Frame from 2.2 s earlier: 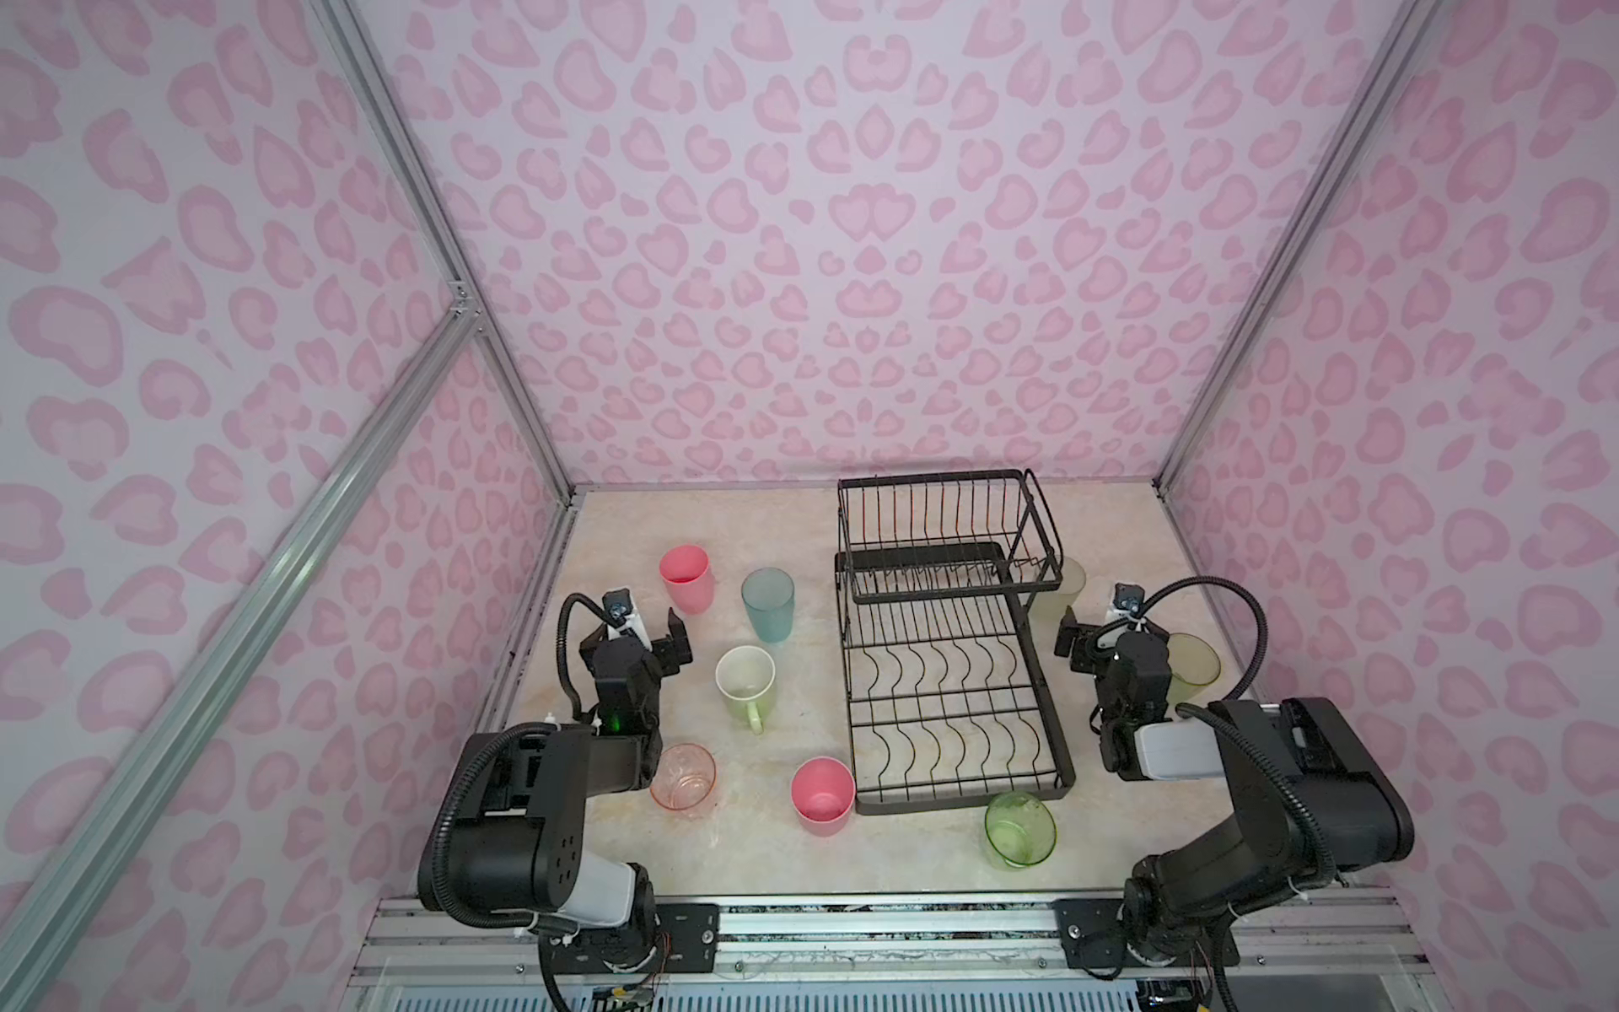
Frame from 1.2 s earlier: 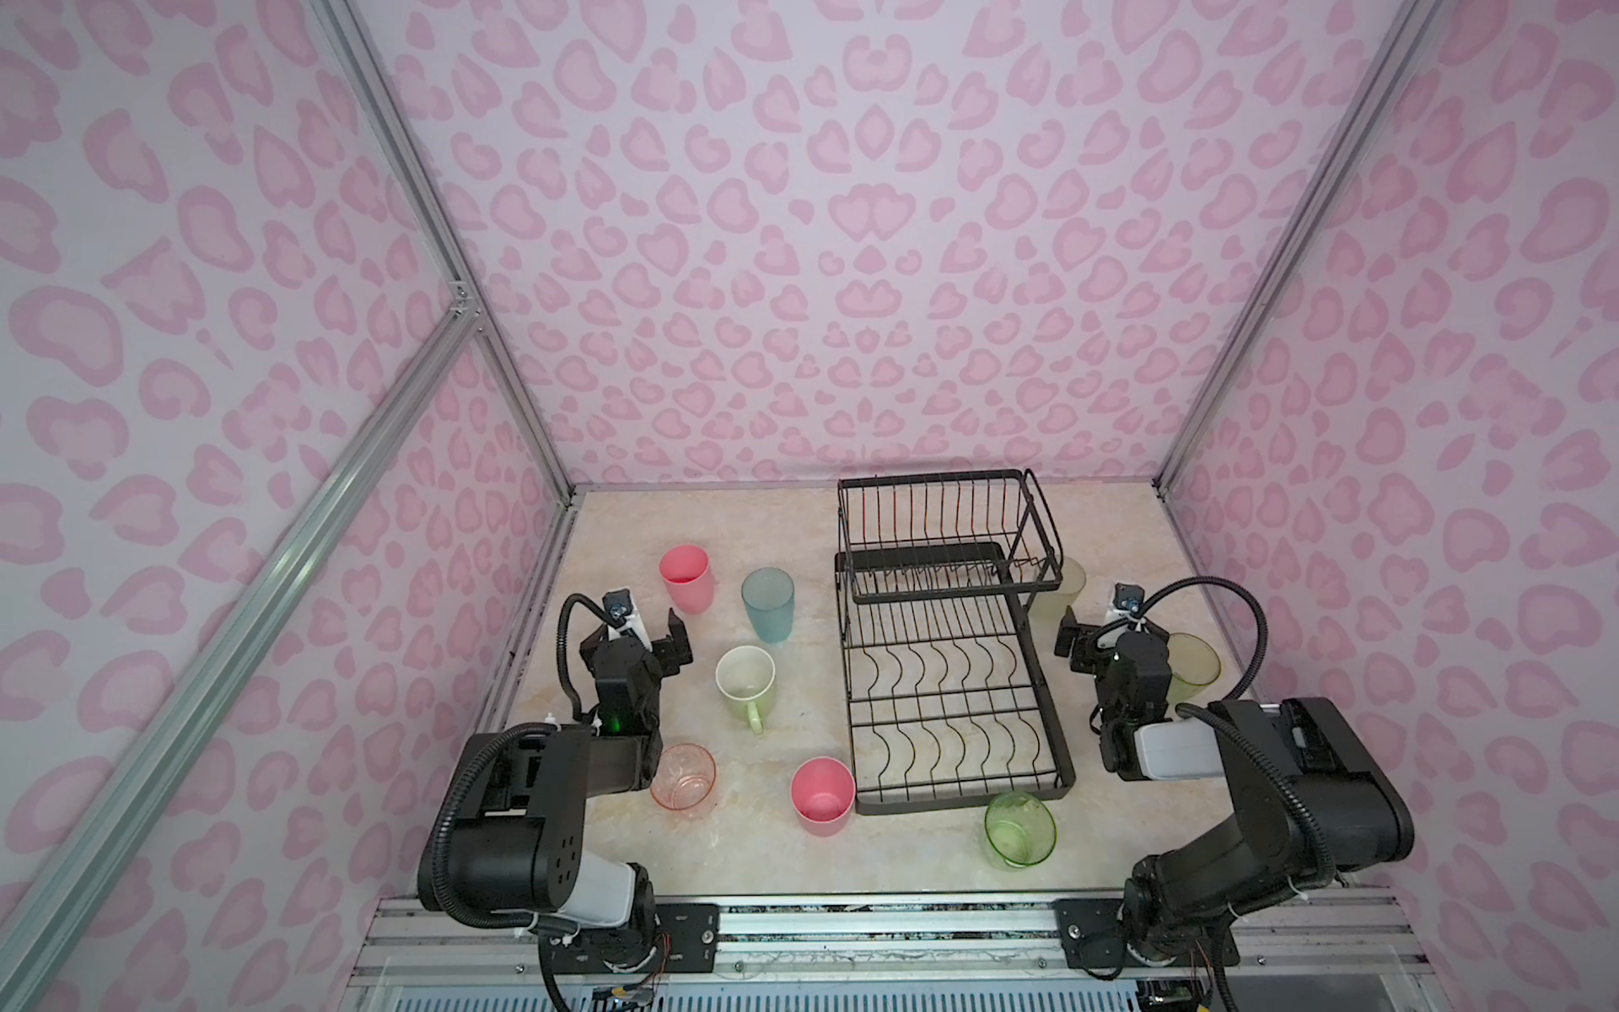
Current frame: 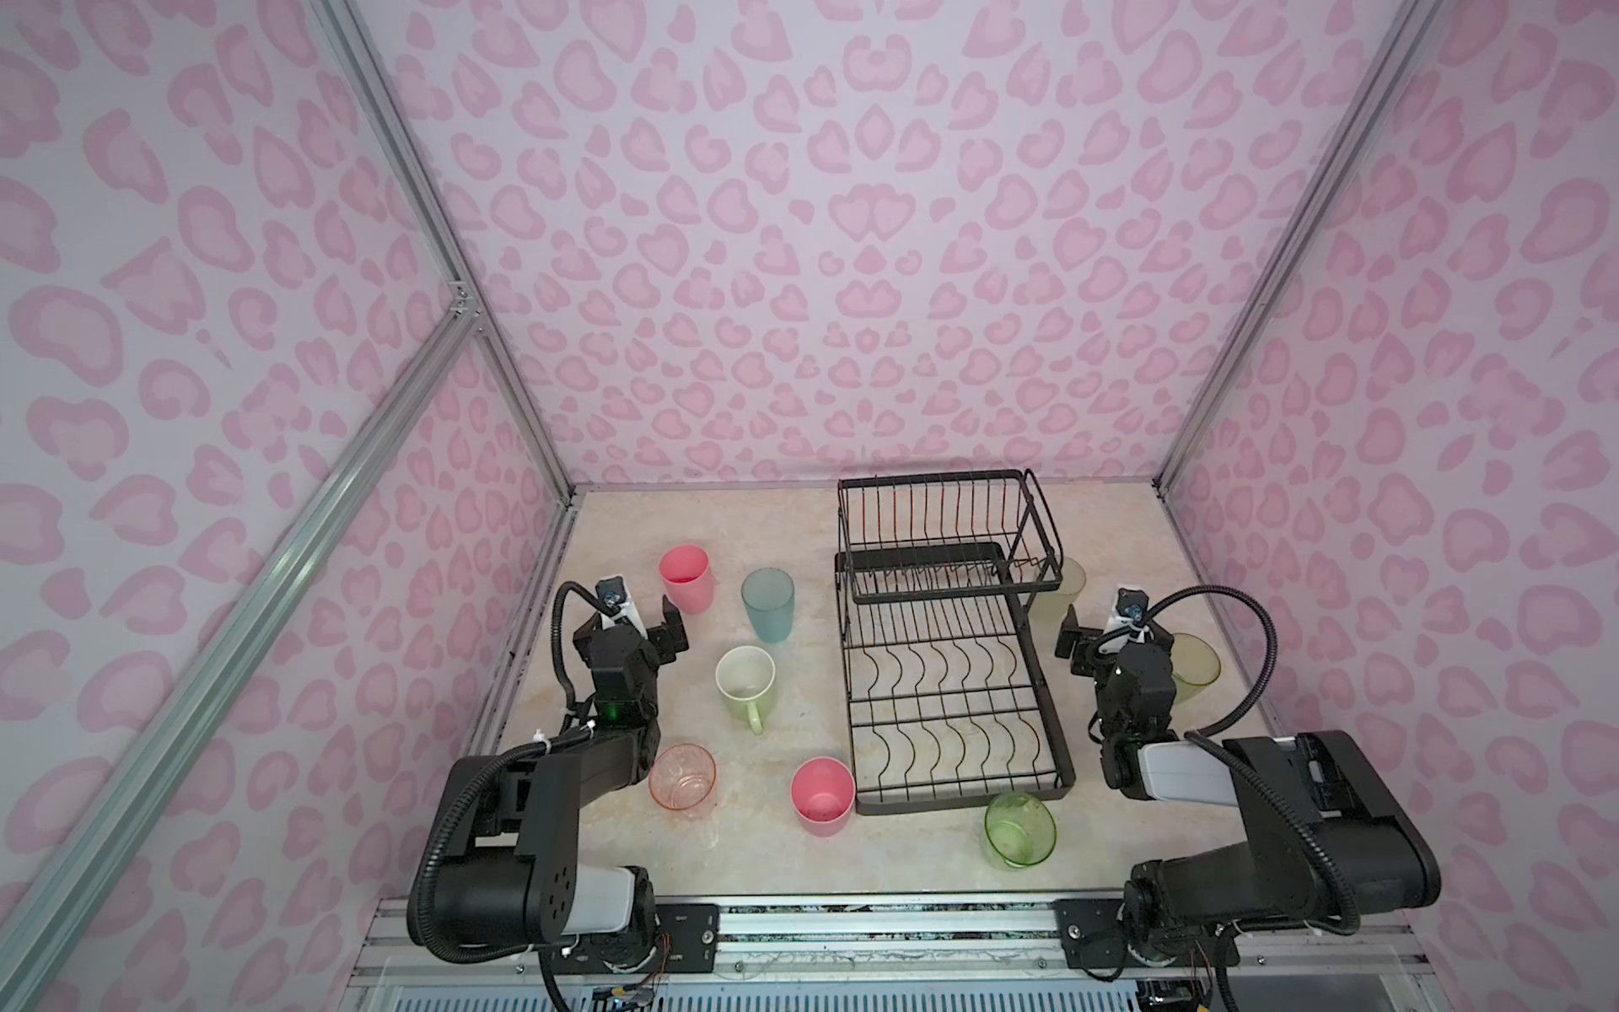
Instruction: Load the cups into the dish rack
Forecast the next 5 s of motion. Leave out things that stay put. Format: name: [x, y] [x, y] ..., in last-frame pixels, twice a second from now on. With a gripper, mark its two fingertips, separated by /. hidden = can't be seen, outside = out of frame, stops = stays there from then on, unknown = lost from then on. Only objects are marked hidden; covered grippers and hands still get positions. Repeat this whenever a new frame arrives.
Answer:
pink plastic cup: [688, 579] [688, 579] [688, 579] [688, 579] [689, 580] [691, 577] [691, 561] [697, 531] [720, 488] [737, 455] [749, 448]
robot's left gripper: [601, 615]/[664, 600] [581, 574]/[640, 551] [603, 565]/[657, 540] [627, 576]/[673, 557] [645, 591]/[676, 578] [656, 584]/[668, 578] [662, 563]/[664, 562] [662, 544]/[665, 543] [694, 504]/[696, 502] [717, 465]/[717, 463] [737, 461]/[737, 459]
robot's right gripper: [1073, 609]/[1141, 617] [1098, 586]/[1168, 602] [1122, 555]/[1189, 584] [1093, 574]/[1154, 594] [1042, 587]/[1101, 595] [1002, 585]/[1060, 586] [994, 578]/[1053, 578] [1003, 571]/[1064, 573] [916, 535]/[965, 542] [845, 440]/[873, 475] [790, 410]/[806, 459]

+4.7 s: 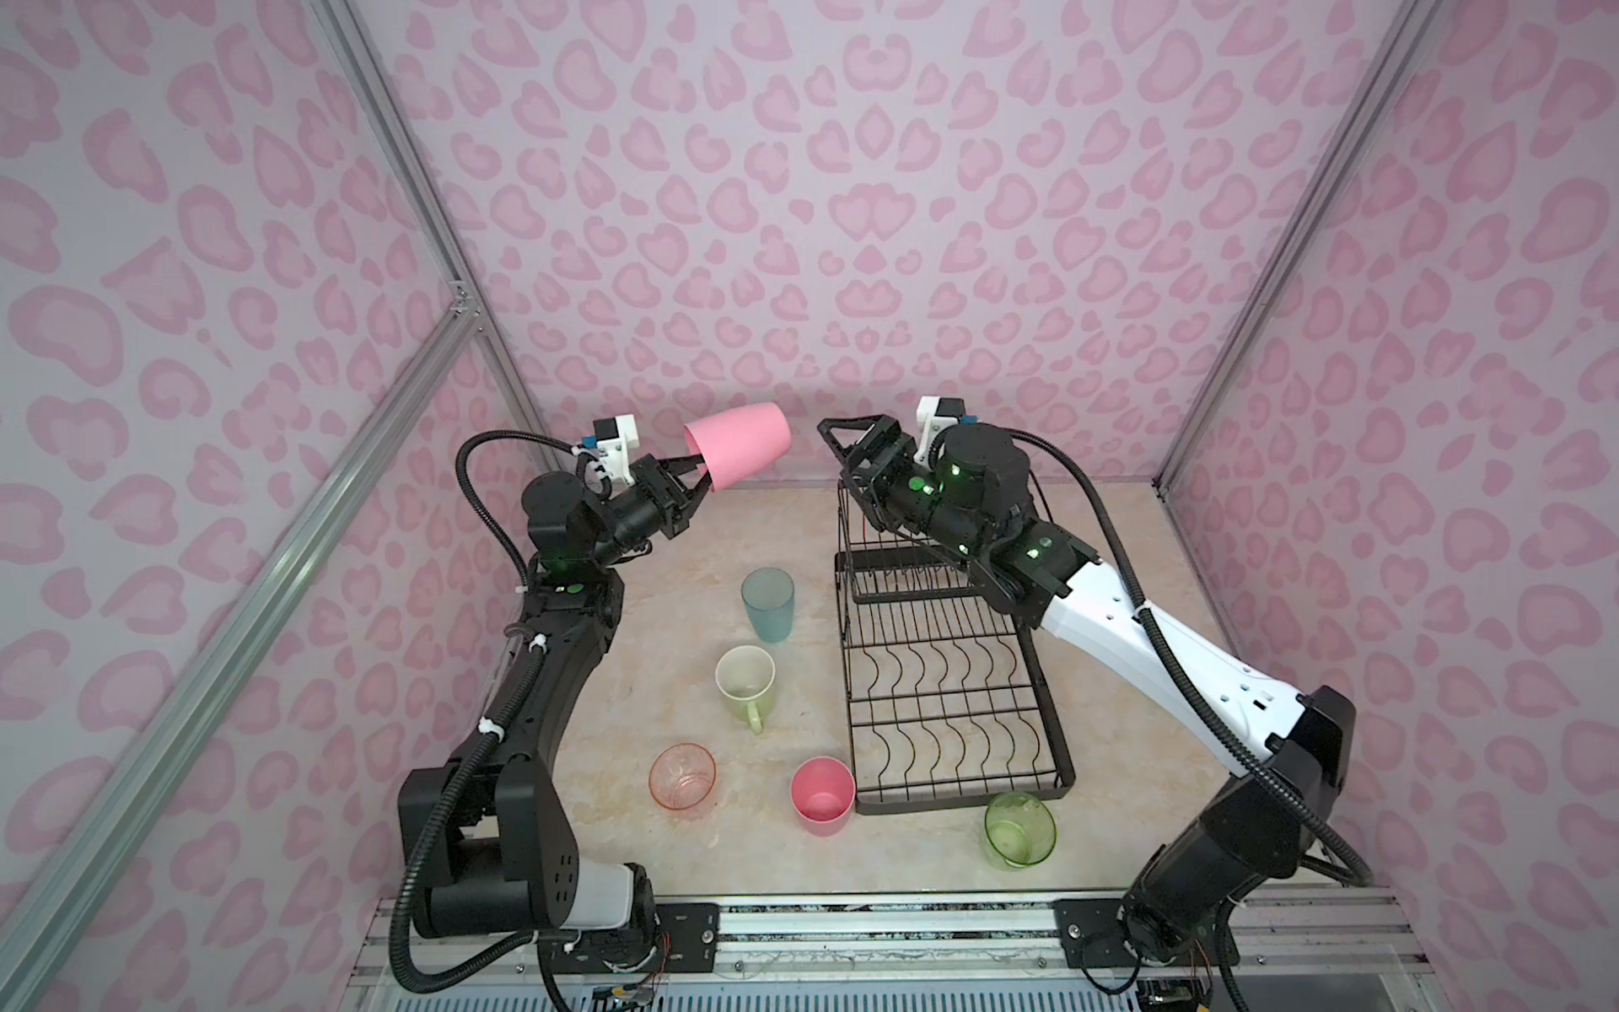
pink plastic cup: [739, 443] [755, 451] [766, 461] [791, 460] [836, 495] [915, 617] [963, 675] [984, 681] [987, 673] [989, 663] [991, 653]
robot's left gripper: [722, 459]/[722, 458] [747, 464]/[747, 463] [758, 474]/[758, 472] [758, 489]/[759, 471] [727, 529]/[745, 506] [701, 564]/[737, 545] [683, 561]/[727, 546] stops
robot's right gripper: [822, 426]/[842, 469] [783, 411]/[801, 461] [774, 419]/[789, 462] [792, 415]/[810, 452] [838, 443]/[872, 464] [889, 594]/[938, 580] [933, 674]/[979, 655] [965, 664]/[1010, 655] [961, 658]/[1005, 650] [967, 649]/[1011, 644] [970, 639]/[1012, 634]

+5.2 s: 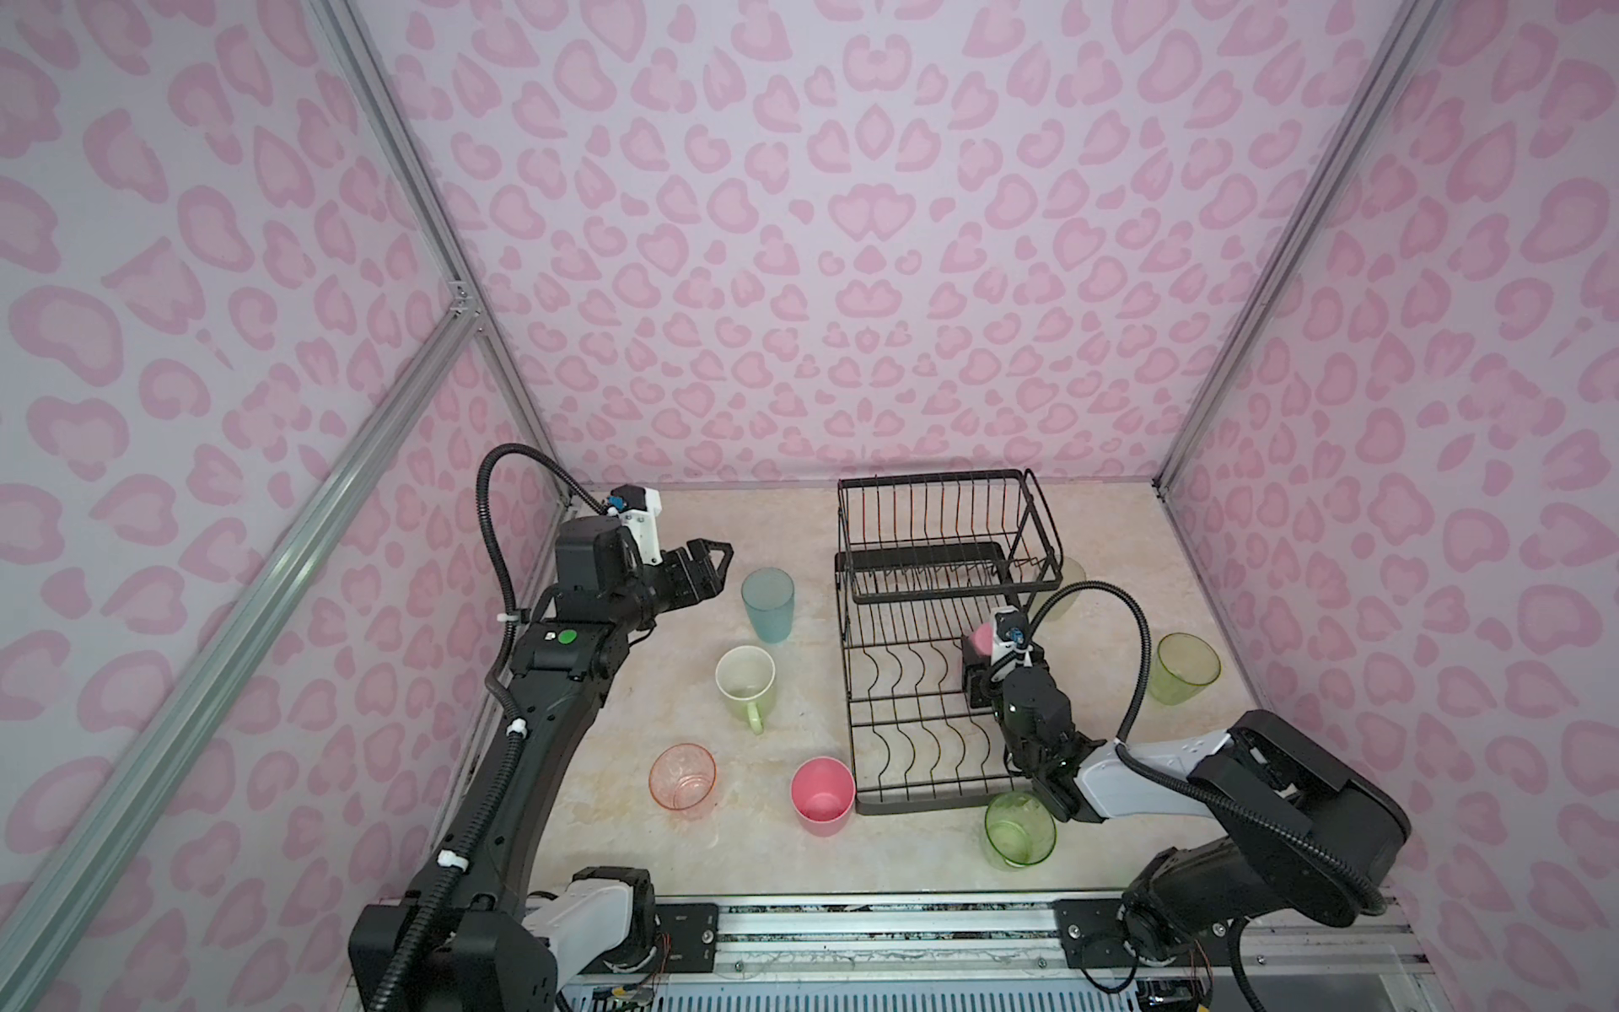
robot's left gripper: [686, 562]/[730, 549] [687, 564]/[731, 551] [686, 568]/[731, 554] [686, 570]/[731, 556] [686, 571]/[731, 557] [686, 571]/[731, 557] [682, 573]/[730, 559] [674, 593]/[719, 576] [687, 606]/[732, 590] [713, 599]/[756, 590] [729, 596]/[764, 589]
robot's right gripper: [967, 638]/[1009, 633] [958, 631]/[1010, 625] [957, 637]/[1020, 629] [962, 650]/[1020, 642] [967, 645]/[1010, 640] [970, 634]/[1011, 631] [962, 638]/[1019, 633] [959, 663]/[1018, 654] [961, 689]/[1015, 675] [961, 712]/[1010, 693] [923, 743]/[963, 704]

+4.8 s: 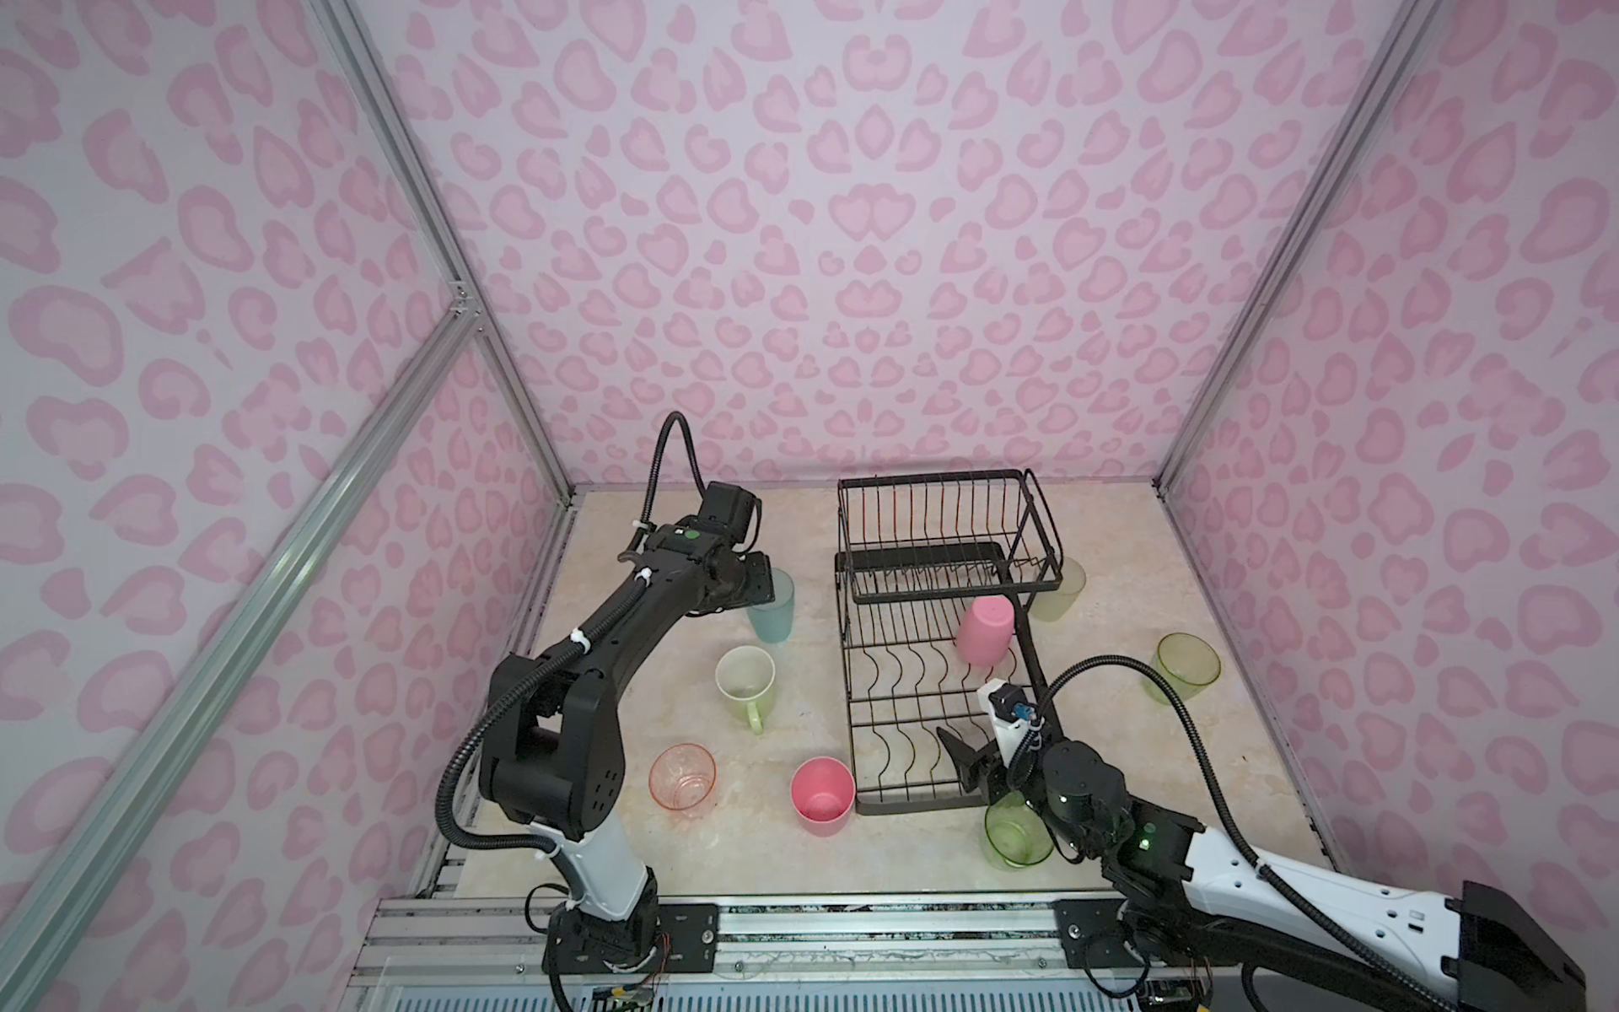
translucent teal cup: [769, 605] [769, 605] [771, 597] [770, 581] [764, 588] [771, 615] [781, 603] [792, 543] [815, 486] [841, 455] [856, 455]
robot's left gripper: [726, 595]/[765, 588] [738, 598]/[758, 594] [746, 596]/[749, 595] [743, 582]/[747, 581] [730, 585]/[734, 584] [739, 622]/[743, 621] [746, 615]/[749, 614] [745, 541]/[749, 541] [778, 489]/[782, 489] [809, 458]/[812, 458] [824, 455]/[826, 454]
robot's right gripper: [938, 731]/[982, 700] [921, 736]/[962, 695] [925, 730]/[969, 691] [924, 725]/[970, 685] [928, 725]/[975, 690] [916, 713]/[961, 687] [902, 681]/[946, 656] [889, 559]/[937, 548] [925, 456]/[947, 486] [918, 425]/[919, 469] [900, 421]/[898, 471]

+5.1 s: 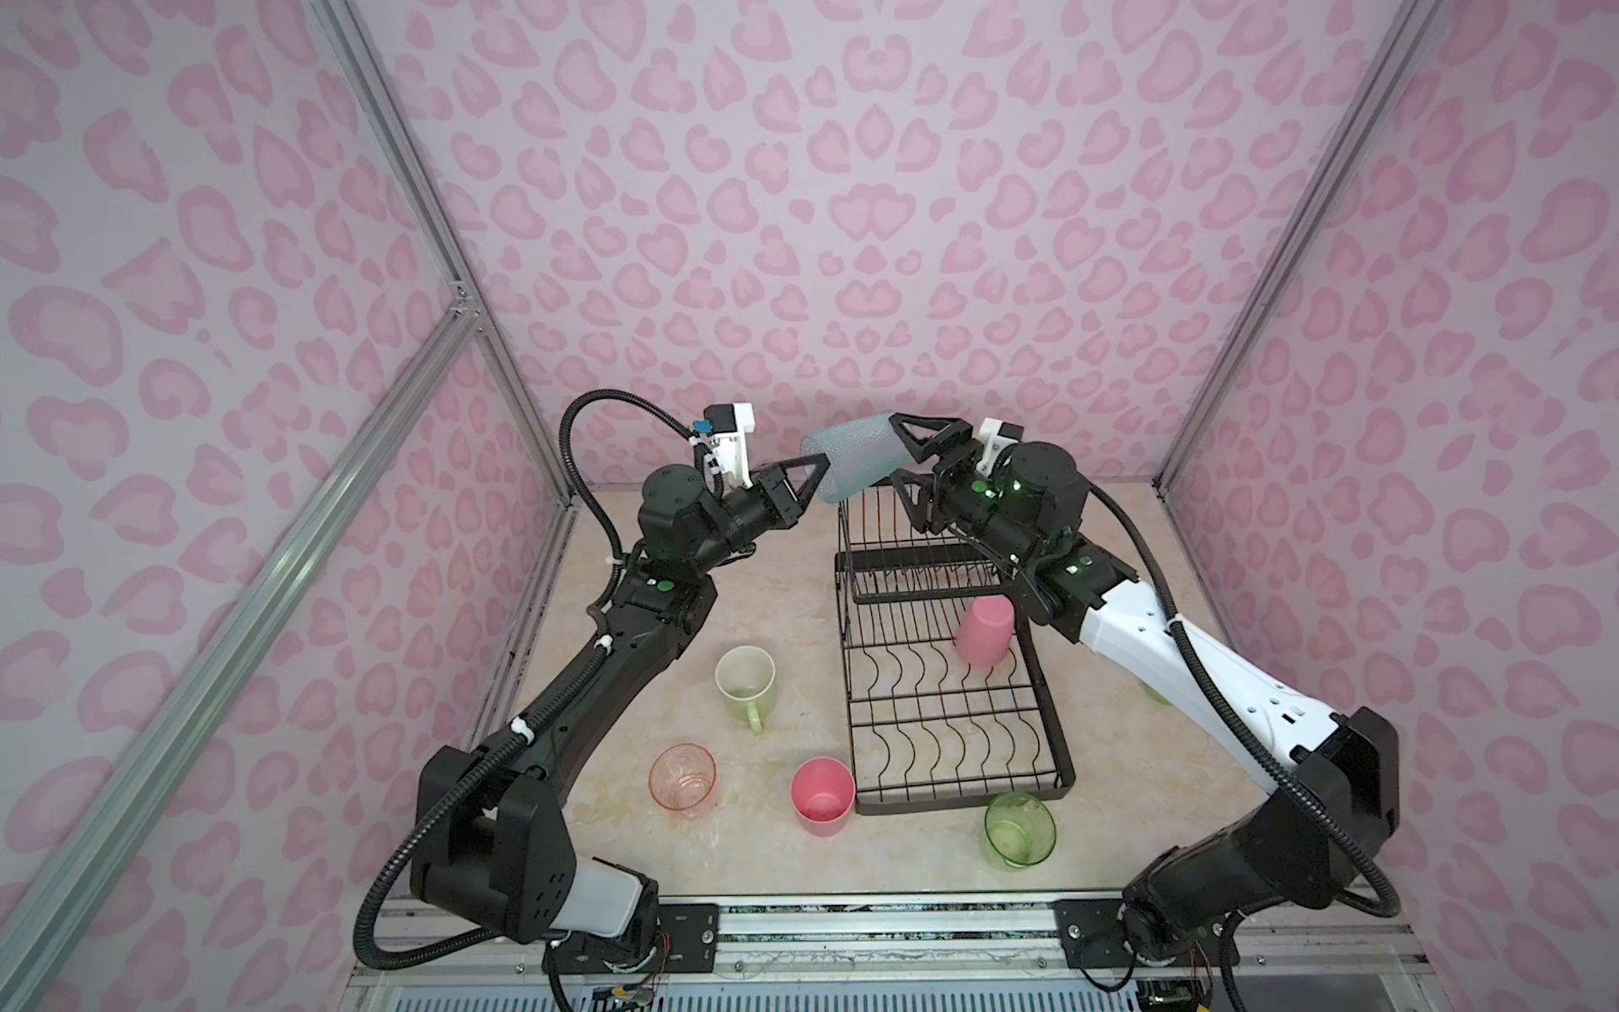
translucent teal cup: [860, 455] [865, 463] [870, 466] [889, 468] [918, 485] [942, 549] [957, 625] [963, 686] [954, 696] [941, 683] [934, 668]
robot's left gripper: [826, 459]/[828, 459] [837, 466]/[839, 466] [847, 469]/[848, 469] [839, 477]/[858, 472] [778, 492]/[822, 478] [741, 524]/[795, 508] [707, 564]/[772, 562] [727, 571]/[791, 580] stops
robot's right gripper: [893, 419]/[891, 469] [879, 416]/[877, 465] [879, 424]/[879, 466] [892, 425]/[896, 462] [927, 434]/[945, 460] [922, 526]/[962, 523] [933, 624]/[981, 600] [926, 685]/[970, 656] [925, 700]/[967, 676] [911, 683]/[953, 664] [904, 662]/[946, 645]

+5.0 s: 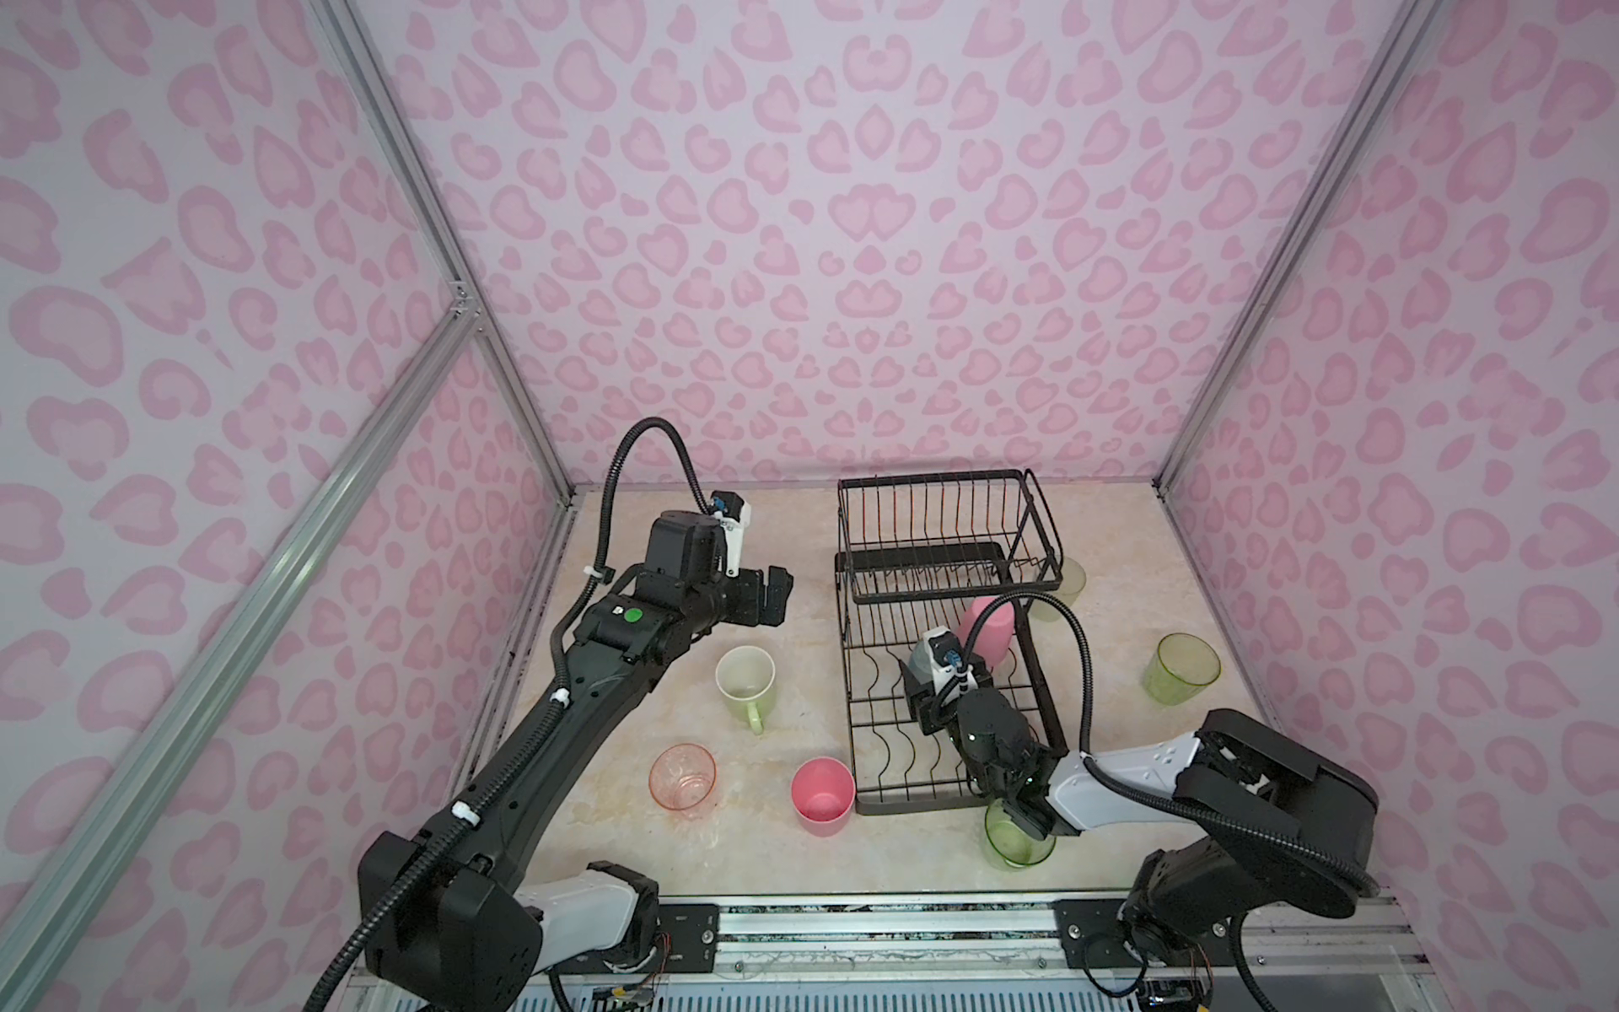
robot's left gripper: [727, 572]/[790, 581] [728, 573]/[791, 582] [729, 575]/[793, 584] [732, 577]/[795, 586] [734, 579]/[796, 588] [735, 580]/[797, 588] [728, 582]/[792, 589] [704, 612]/[762, 610] [690, 676]/[739, 667] [701, 692]/[739, 681] [715, 691]/[739, 684]
robot's right gripper: [904, 662]/[946, 645] [901, 654]/[944, 638] [903, 640]/[948, 627] [901, 623]/[948, 611] [895, 621]/[955, 607] [896, 637]/[957, 621] [899, 665]/[960, 645] [902, 674]/[960, 653] [922, 695]/[977, 675] [943, 699]/[996, 683] [910, 712]/[958, 695]

